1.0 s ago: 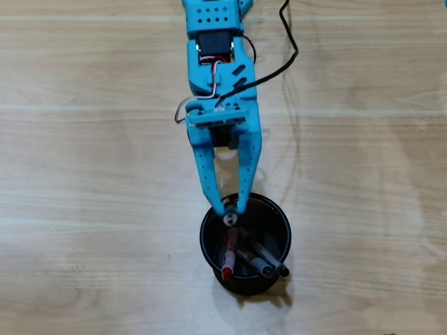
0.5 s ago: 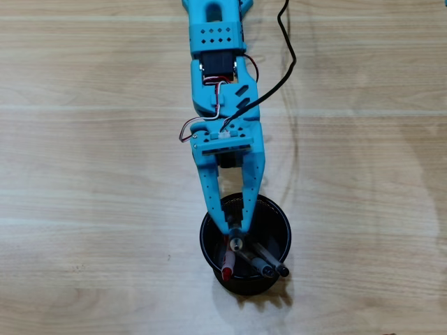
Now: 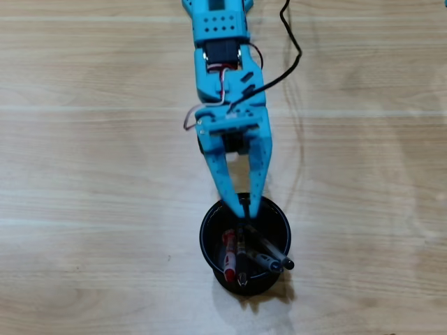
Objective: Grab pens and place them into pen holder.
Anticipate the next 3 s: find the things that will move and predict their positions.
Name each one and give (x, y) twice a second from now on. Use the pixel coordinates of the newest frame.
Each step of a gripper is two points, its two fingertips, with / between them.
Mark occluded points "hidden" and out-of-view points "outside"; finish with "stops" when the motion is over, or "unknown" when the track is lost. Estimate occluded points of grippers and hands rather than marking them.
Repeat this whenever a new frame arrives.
blue gripper: (242, 217)/(253, 217) (226, 97)/(234, 100) (211, 62)/(215, 65) (210, 78)/(211, 76) (210, 82)/(210, 79) stops

